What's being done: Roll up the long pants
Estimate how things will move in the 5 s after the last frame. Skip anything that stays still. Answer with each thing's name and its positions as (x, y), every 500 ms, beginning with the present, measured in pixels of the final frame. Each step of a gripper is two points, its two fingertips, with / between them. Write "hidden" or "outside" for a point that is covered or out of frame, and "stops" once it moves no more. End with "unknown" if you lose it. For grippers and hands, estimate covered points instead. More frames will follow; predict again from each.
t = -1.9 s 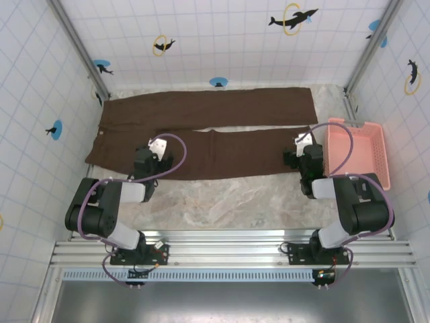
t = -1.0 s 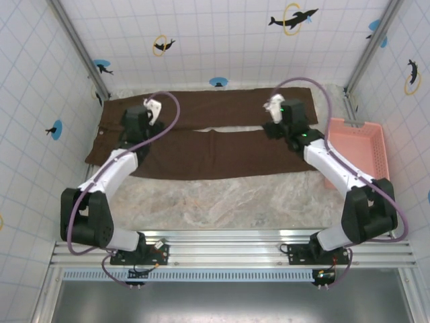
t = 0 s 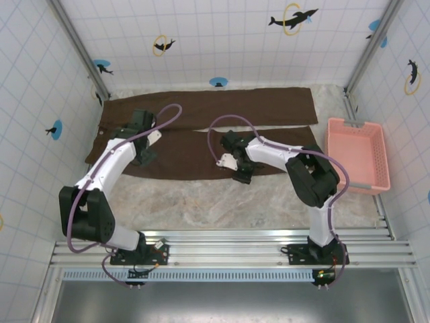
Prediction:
robot's left gripper: (125, 142)/(142, 158) (127, 146)/(144, 162) (133, 156)/(149, 173) (138, 167)/(149, 181) (136, 167)/(136, 168) (121, 173)/(121, 173) (111, 174)/(111, 175) (118, 123)/(118, 123) (119, 111)/(119, 111) (118, 109)/(119, 110) (116, 104)/(123, 113)
robot's right gripper: (243, 182)/(247, 169) (244, 171)/(244, 171) (245, 159)/(245, 159) (246, 155)/(246, 154) (247, 152)/(247, 152) (251, 176)/(251, 175) (251, 169)/(251, 169) (250, 115)/(250, 114) (242, 101)/(242, 101) (233, 101)/(233, 101) (232, 110)/(238, 102)

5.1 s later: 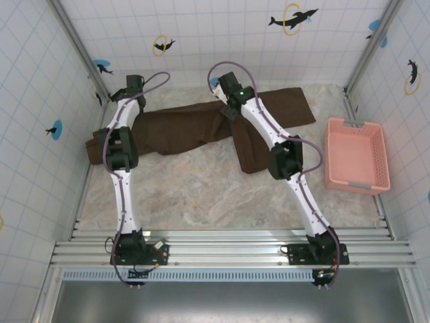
robot's left gripper: (115, 100)/(126, 113) (132, 97)/(151, 111) (161, 126)/(180, 135) (163, 127)/(183, 134) (163, 127)/(182, 135) (160, 125)/(178, 136) (155, 127)/(173, 139) (146, 113)/(164, 126) (144, 122)/(163, 134) (141, 126)/(160, 138) (124, 132)/(143, 142)
robot's right gripper: (231, 111)/(242, 96) (251, 120)/(267, 107) (244, 167)/(256, 156) (245, 175)/(253, 166) (250, 168)/(250, 168) (283, 114)/(283, 113) (298, 86)/(299, 85) (311, 82)/(311, 82) (304, 82)/(310, 82) (308, 86)/(324, 87) (303, 96)/(318, 101)

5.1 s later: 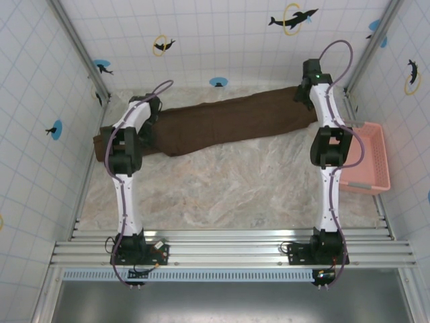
brown long pants: (207, 124) (200, 126) (193, 127) (193, 125) (195, 122) (202, 125) (212, 132) (217, 138) (207, 141) (196, 143) (195, 145)
robot's left gripper: (120, 135)/(139, 146) (102, 133)/(120, 145) (98, 133)/(116, 145) (109, 130)/(127, 143) (128, 129)/(145, 142) (153, 136)/(172, 148) (192, 154)/(212, 161) (177, 139)/(199, 139) (121, 161)/(143, 154) stops
robot's right gripper: (301, 99)/(316, 104) (292, 120)/(306, 126) (292, 126)/(306, 133) (293, 119)/(296, 120) (299, 105)/(300, 105) (337, 85)/(338, 85) (319, 83)/(320, 83) (259, 82)/(260, 82) (199, 97)/(199, 97) (165, 123)/(166, 123) (161, 132)/(171, 134)

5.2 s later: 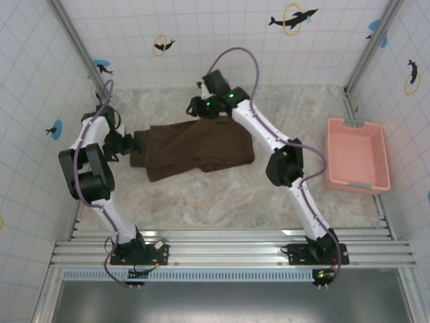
brown long pants: (195, 146) (195, 146) (195, 145) (196, 146) (205, 145) (211, 143) (212, 142) (212, 142) (211, 142) (207, 149) (207, 153)
robot's left gripper: (120, 160)/(141, 153) (141, 152)/(162, 147) (160, 157)/(181, 153) (163, 152)/(184, 148) (185, 125)/(203, 118) (204, 113)/(218, 103) (196, 107)/(210, 97) (165, 108)/(186, 105) (161, 136)/(182, 136) (158, 138)/(179, 141) (161, 141)/(182, 148)
robot's right gripper: (186, 112)/(196, 114) (238, 129)/(249, 128) (246, 141)/(256, 140) (247, 144)/(247, 144) (247, 177)/(247, 177) (205, 195)/(214, 193) (223, 175)/(232, 163) (238, 186)/(239, 171) (232, 181)/(232, 178) (217, 190)/(217, 188) (218, 182)/(219, 180)

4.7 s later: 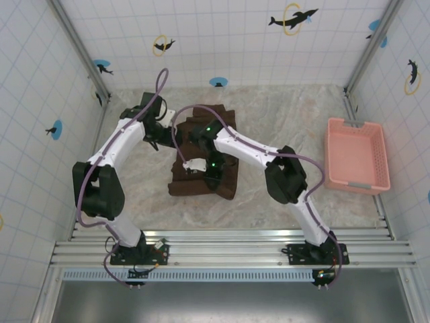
brown long pants: (206, 153) (208, 152) (208, 152) (208, 151) (208, 151) (208, 151) (206, 150) (204, 168) (206, 164) stops
robot's left gripper: (160, 138)/(181, 143) (163, 150)/(181, 155) (179, 171)/(192, 175) (185, 175)/(196, 178) (188, 172)/(199, 175) (187, 173)/(198, 176) (186, 167)/(198, 171) (176, 151)/(190, 156) (177, 150)/(191, 155) (186, 171)/(198, 174) (192, 170)/(202, 171)
robot's right gripper: (212, 189)/(213, 188) (216, 179)/(217, 178) (212, 177)/(215, 174) (222, 154)/(229, 146) (222, 197)/(222, 183) (218, 194)/(218, 180) (212, 188)/(212, 184) (206, 196)/(206, 194) (214, 174)/(216, 173) (212, 169)/(219, 164) (223, 163)/(229, 149)

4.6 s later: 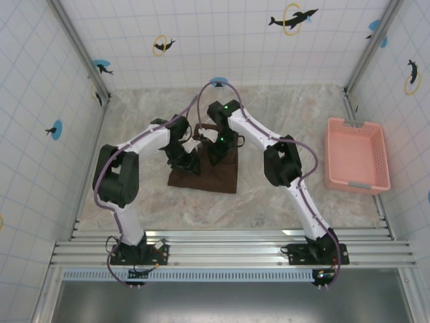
brown long pants: (207, 162) (207, 161) (206, 161) (202, 157) (198, 182) (202, 168) (202, 157) (205, 149) stops
robot's left gripper: (188, 172)/(199, 174) (192, 169)/(203, 171) (191, 168)/(202, 169) (186, 164)/(197, 165) (177, 150)/(188, 151) (175, 149)/(186, 151) (167, 144)/(180, 146) (183, 135)/(197, 138) (191, 135)/(204, 137) stops
robot's right gripper: (213, 164)/(221, 158) (220, 174)/(225, 159) (215, 192)/(216, 177) (209, 182)/(210, 178) (207, 199)/(207, 197) (210, 169)/(211, 169) (209, 161)/(210, 162) (210, 152)/(212, 153) (214, 147)/(222, 147) (202, 156)/(210, 144) (203, 170)/(207, 156)

